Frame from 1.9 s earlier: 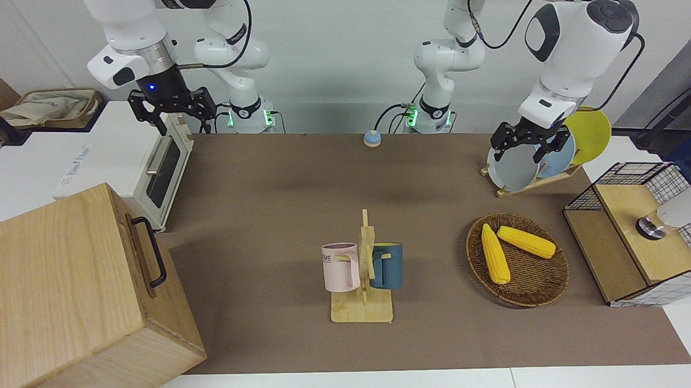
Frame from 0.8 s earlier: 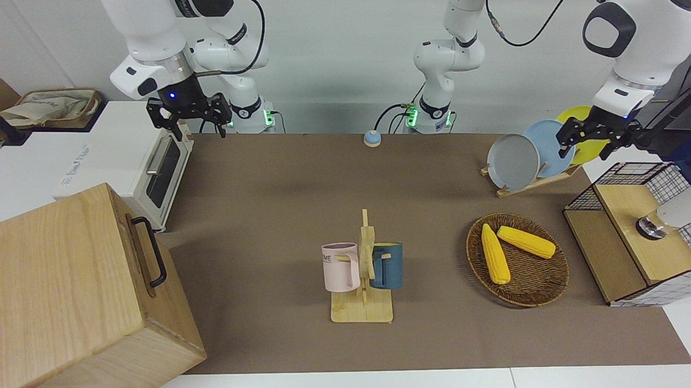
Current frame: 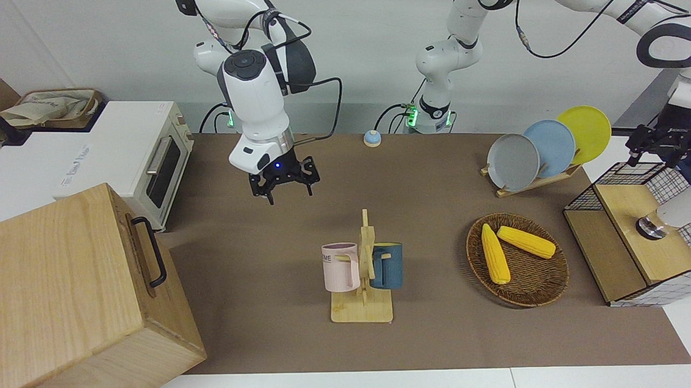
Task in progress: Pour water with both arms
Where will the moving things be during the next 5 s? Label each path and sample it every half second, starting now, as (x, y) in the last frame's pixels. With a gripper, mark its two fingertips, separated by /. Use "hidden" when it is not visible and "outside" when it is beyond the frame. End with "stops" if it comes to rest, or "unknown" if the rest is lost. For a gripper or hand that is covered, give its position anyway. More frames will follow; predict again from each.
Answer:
pink mug: (340, 267) (340, 267) (340, 267) (340, 269) (339, 269) (327, 267) (302, 261) (282, 229) (304, 202) (357, 186) (388, 188)
white bottle with silver cap: (668, 214) (668, 214) (668, 214) (670, 216) (672, 217) (674, 220) (676, 217) (680, 186) (667, 163) (634, 144) (557, 149)
left gripper: (271, 204)/(311, 195) (290, 243)/(329, 232) (303, 262)/(334, 248) (316, 263)/(325, 257) (316, 263)/(320, 259) (305, 261)/(309, 258) (280, 254)/(284, 251) (263, 223)/(267, 221) (287, 196)/(293, 194) (344, 179)/(350, 177) (380, 181)/(387, 178)
right gripper: (631, 166)/(670, 168) (653, 189)/(688, 187) (656, 209)/(690, 205) (664, 217)/(690, 211) (670, 222)/(690, 214) (675, 224)/(690, 216) (680, 220)/(690, 212) outside (673, 166)/(690, 158) (610, 157)/(647, 147) (538, 161)/(568, 152)

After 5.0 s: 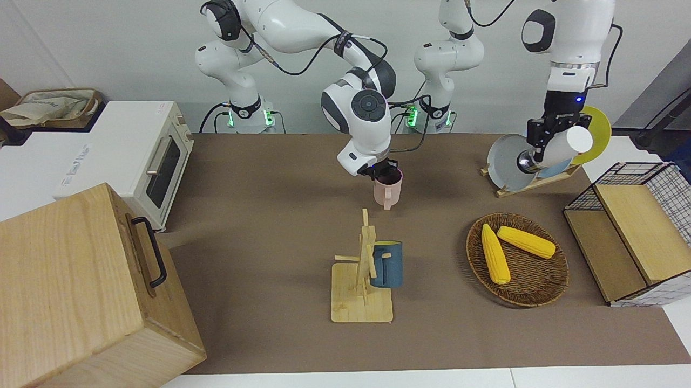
pink mug: (388, 188) (403, 197) (410, 204) stops
white bottle with silver cap: (557, 149) (522, 148) (513, 148) (511, 149) (508, 149) (493, 151) (464, 152) (436, 154) (420, 158) (415, 164) (418, 169)
left gripper: (380, 181)/(387, 178) (394, 189)/(401, 186) (401, 196)/(407, 193) (392, 195)/(412, 197) (363, 177)/(393, 180) (315, 162)/(352, 164) (253, 156)/(292, 155) (190, 150)/(232, 146) (166, 146)/(209, 142) stops
right gripper: (538, 161)/(568, 152) (504, 159)/(535, 150) (496, 158)/(526, 150) (494, 159)/(524, 151) (491, 160)/(521, 152) (476, 159)/(507, 152) (449, 158)/(480, 153) (422, 158)/(454, 154) (406, 161)/(438, 157) (400, 165)/(433, 162) (403, 169)/(435, 164)

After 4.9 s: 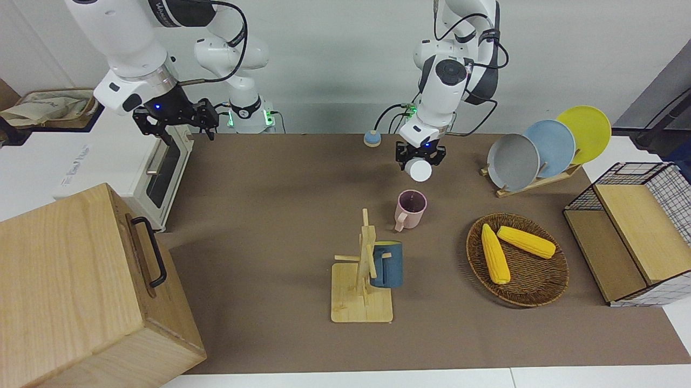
white bottle with silver cap: (418, 168) (418, 172) (420, 171) (421, 169) (421, 168) (421, 170) (420, 171) (420, 173) (420, 175) (422, 172) (431, 174)
right gripper: (403, 168)/(435, 164) (404, 171)/(436, 168) (406, 170)/(437, 167) (406, 168)/(438, 164) (406, 166)/(438, 163) (406, 168)/(437, 164) (405, 168)/(437, 165) (405, 170)/(437, 167) (405, 172)/(436, 169) (407, 176)/(439, 172) (416, 180)/(447, 175)

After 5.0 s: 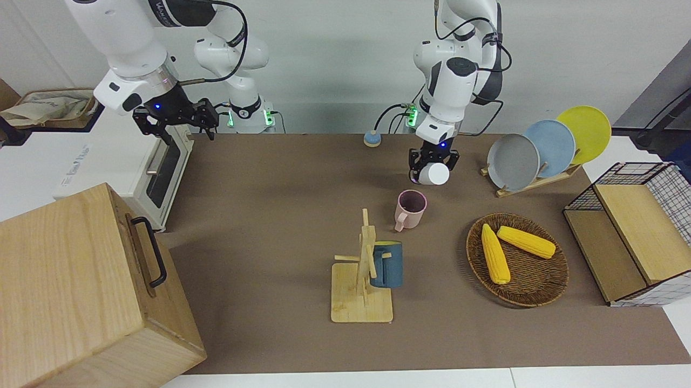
white bottle with silver cap: (431, 174) (495, 174) (559, 174) (605, 178) (640, 183) (669, 190) (672, 205) (669, 210) stops
right gripper: (416, 180)/(447, 175) (478, 184)/(509, 176) (541, 187)/(571, 176) (592, 189)/(620, 178) (636, 190)/(659, 180) (673, 193)/(690, 184) (673, 206)/(690, 198) (666, 213)/(690, 206) (661, 213)/(690, 206) (657, 206)/(690, 199) (652, 190)/(687, 185)

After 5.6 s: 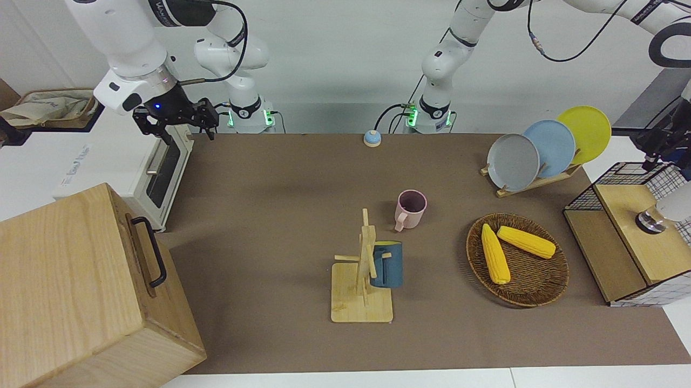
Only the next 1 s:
right gripper: (647, 170)/(683, 168) (620, 157)/(657, 156) (566, 156)/(604, 154)

